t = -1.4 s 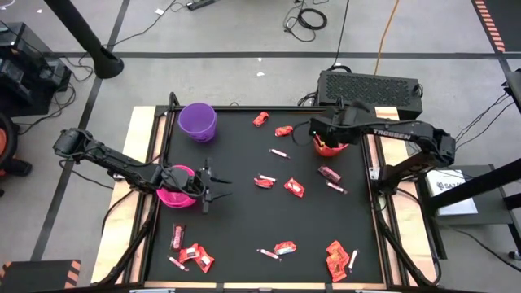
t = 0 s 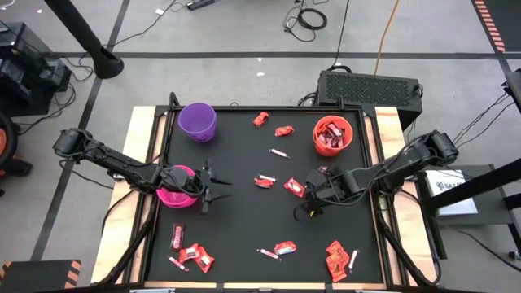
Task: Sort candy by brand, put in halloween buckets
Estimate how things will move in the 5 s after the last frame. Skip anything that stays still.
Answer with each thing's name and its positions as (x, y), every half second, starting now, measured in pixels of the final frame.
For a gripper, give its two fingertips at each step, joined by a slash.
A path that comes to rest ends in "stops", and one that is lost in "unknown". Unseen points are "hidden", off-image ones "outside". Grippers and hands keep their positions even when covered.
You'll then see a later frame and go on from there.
pink bucket: (177, 186) (178, 186) (178, 185) (179, 185) (179, 184) (180, 184) (181, 185) (182, 187) (182, 184) (182, 178) (182, 173)
brown chocolate bar: (177, 237) (177, 237) (177, 237) (177, 237) (177, 237) (177, 238) (176, 238) (174, 240) (194, 224) (229, 196) (264, 169)
left gripper: (234, 184)/(231, 195) (213, 209)/(207, 215) (193, 235)/(182, 234) (184, 245)/(172, 242) (183, 245)/(172, 242) (182, 246)/(171, 242) (180, 246)/(170, 242) (177, 245)/(169, 241) (197, 227)/(191, 225) (232, 197)/(228, 198) (268, 167)/(265, 171)
right gripper: (306, 203)/(303, 193) (276, 215)/(273, 204) (246, 227)/(243, 215) (234, 231)/(231, 220) (234, 231)/(231, 220) (234, 231)/(231, 220) (235, 231)/(232, 221) (236, 231)/(233, 221) (249, 224)/(246, 214) (271, 213)/(269, 202) (293, 202)/(291, 191)

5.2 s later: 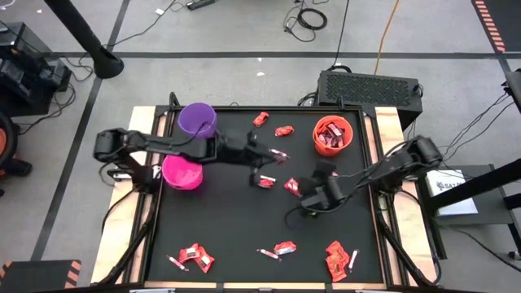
brown chocolate bar: (278, 158) (297, 149) (316, 139) (335, 130) (334, 130) (334, 130) (334, 130) (334, 130) (334, 130) (334, 130) hidden
left gripper: (282, 155)/(280, 160) (300, 148)/(298, 154) (319, 140)/(316, 148) (337, 133)/(335, 142) (303, 127)/(300, 137) (274, 134)/(272, 144) (254, 162)/(253, 171) (251, 180)/(249, 189) (256, 190)/(255, 199) (260, 198)/(258, 207) (260, 201)/(258, 209)
right gripper: (301, 198)/(300, 186) (307, 199)/(306, 187) (313, 200)/(312, 189) (319, 201)/(318, 190) (319, 194)/(318, 183) (320, 188)/(319, 177) (321, 183)/(321, 171) (323, 181)/(325, 169) (325, 179)/(327, 170) (326, 177)/(329, 171) (327, 164)/(329, 158)

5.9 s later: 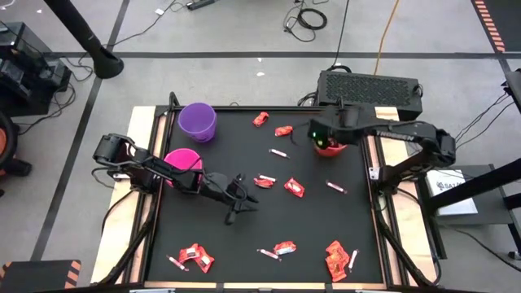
red wrapped candy: (263, 183) (263, 183) (263, 183) (263, 183) (263, 183) (263, 183) (263, 183) (263, 183) (265, 173) (237, 132) (207, 111)
left gripper: (260, 202)/(257, 210) (256, 204)/(254, 212) (246, 203)/(243, 212) (253, 195)/(250, 204) (260, 187)/(256, 196) (267, 178)/(263, 188) (267, 179)/(262, 188) (266, 180)/(264, 186) (265, 171)/(263, 177) (235, 136)/(237, 142) (208, 113)/(211, 117)
right gripper: (327, 135)/(329, 129) (326, 138)/(328, 127) (290, 160)/(291, 149) (292, 175)/(293, 164) (295, 190)/(296, 178) (297, 205)/(298, 193) stops

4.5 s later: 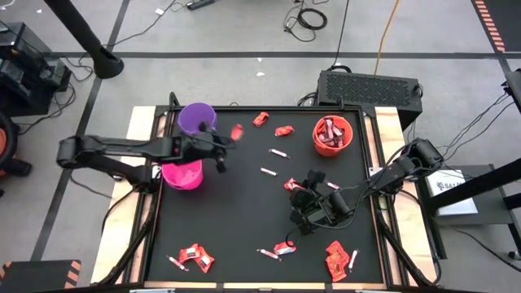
red wrapped candy: (237, 132) (207, 111) hidden hidden hidden (197, 131) stops
left gripper: (235, 136)/(237, 142) (208, 113)/(211, 117) (208, 114)/(209, 120) (208, 115)/(208, 122) (212, 120)/(209, 129) (227, 159)/(222, 169) (207, 241)/(196, 247) (202, 258)/(190, 263) (202, 256)/(190, 263) stops

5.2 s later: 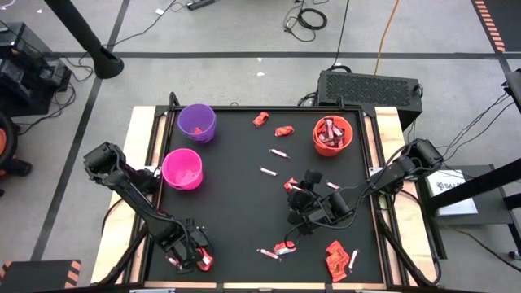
red wrapped candy: (196, 256) (199, 253) hidden hidden hidden (206, 120) stops
left gripper: (202, 256)/(195, 261) (204, 252)/(198, 257) (201, 154)/(200, 160) (201, 114)/(201, 121) (205, 114)/(201, 123) (208, 113)/(202, 124) (229, 142)/(226, 153) (261, 200)/(257, 210) (280, 239)/(273, 250) (282, 247)/(276, 258) (284, 248)/(279, 257)
right gripper: (292, 204)/(293, 192) (291, 204)/(292, 192) (291, 204)/(292, 192) (291, 204)/(292, 192) (291, 205)/(292, 193) (291, 205)/(292, 193) (290, 208)/(291, 195) (298, 216)/(299, 204) (304, 226)/(304, 214) stops

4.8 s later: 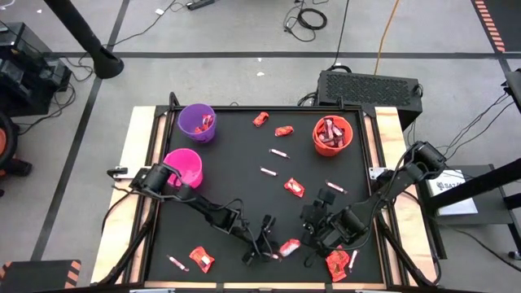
red and white wrapped candy: (290, 247) (292, 249) (292, 250) (288, 247) (279, 240) (272, 234) (272, 234) (271, 234) (256, 195) (206, 118) (205, 120)
left gripper: (283, 248)/(278, 257) (286, 247)/(281, 257) (285, 243)/(280, 253) (282, 238)/(277, 249) (278, 233)/(273, 245) (274, 229)/(270, 242) (274, 230)/(270, 240) (273, 232)/(270, 238) (256, 193)/(256, 199) (207, 117)/(208, 123) (212, 115)/(210, 125)
right gripper: (304, 230)/(305, 217) (304, 230)/(305, 217) (296, 246)/(296, 235) (288, 253)/(287, 244) (280, 246)/(279, 239) (273, 240)/(273, 234) (273, 240)/(273, 234) (273, 243)/(273, 232) (277, 245)/(276, 233) stops

